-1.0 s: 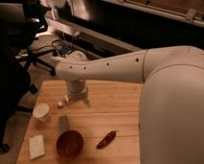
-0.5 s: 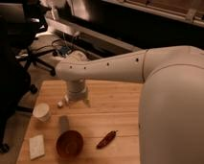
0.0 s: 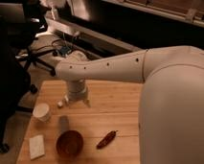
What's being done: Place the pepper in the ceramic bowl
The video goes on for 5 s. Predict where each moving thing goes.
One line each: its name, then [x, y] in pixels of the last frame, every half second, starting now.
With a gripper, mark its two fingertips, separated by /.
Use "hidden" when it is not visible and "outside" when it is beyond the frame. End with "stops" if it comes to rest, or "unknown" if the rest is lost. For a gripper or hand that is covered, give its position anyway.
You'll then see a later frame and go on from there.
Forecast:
dark red chili pepper: [107, 140] [107, 140] [107, 140] [107, 140] [107, 140] [107, 140] [107, 140] [107, 140] [107, 140] [105, 139] [102, 137]
robot's right gripper: [71, 108]/[91, 106] [71, 108]/[91, 106] [71, 108]/[91, 106] [84, 111]/[104, 112] [94, 122]/[113, 127] [96, 132]/[115, 138] [101, 130]/[119, 138] [105, 131]/[122, 139] [105, 131]/[121, 140] [107, 133]/[112, 136] [107, 131]/[108, 132]

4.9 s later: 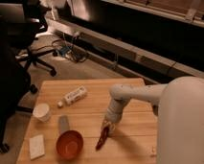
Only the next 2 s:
dark red chili pepper: [103, 138] [98, 133] [91, 130] [81, 132] [71, 133]
robot's right gripper: [107, 132]/[108, 132] [104, 128]/[105, 128] [94, 120]/[96, 120] [78, 118]/[84, 119] [62, 125]/[83, 124]

